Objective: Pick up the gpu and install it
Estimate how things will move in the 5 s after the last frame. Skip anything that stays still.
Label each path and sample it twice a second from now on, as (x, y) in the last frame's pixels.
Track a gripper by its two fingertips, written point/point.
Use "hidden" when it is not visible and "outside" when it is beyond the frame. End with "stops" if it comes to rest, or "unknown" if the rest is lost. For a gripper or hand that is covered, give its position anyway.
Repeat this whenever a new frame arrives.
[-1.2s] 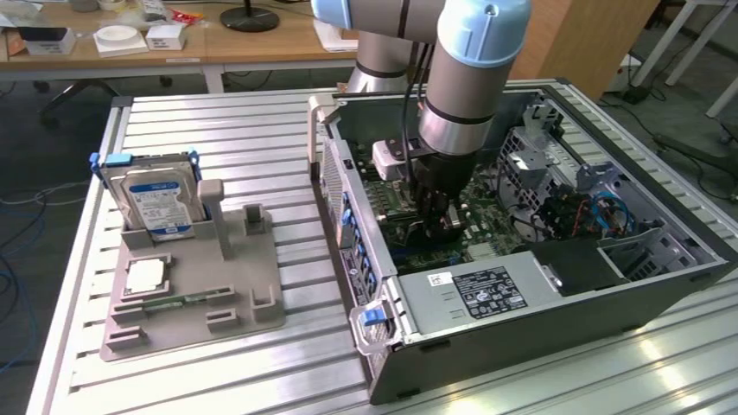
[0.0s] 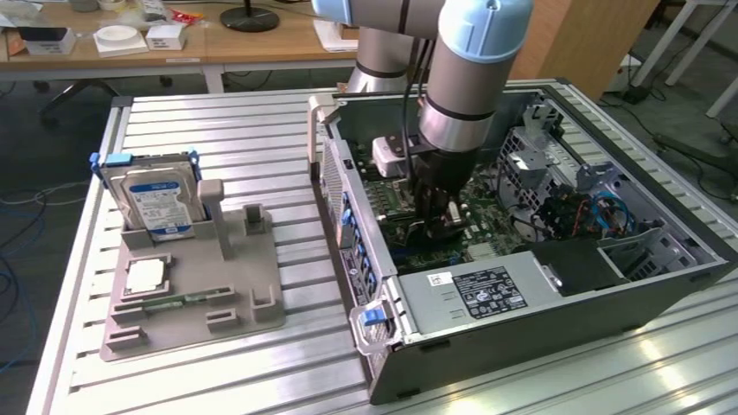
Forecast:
gripper: (420, 227)/(427, 243) (420, 224)/(428, 240) (422, 221)/(430, 236) (423, 216)/(431, 232) (424, 214)/(432, 230) (425, 209)/(433, 225) (427, 213)/(431, 222) stops

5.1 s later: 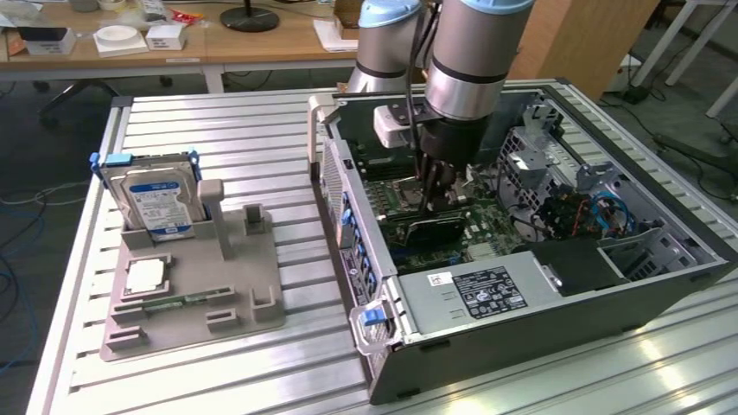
gripper: (427, 217)/(427, 217) (422, 218)/(422, 218) (414, 220)/(414, 220) (407, 221)/(407, 221) (397, 222)/(398, 222) (392, 222)/(392, 222) (387, 219)/(388, 219) (387, 216)/(387, 216) (384, 212)/(384, 212) (380, 209)/(380, 209) (376, 210)/(376, 210)

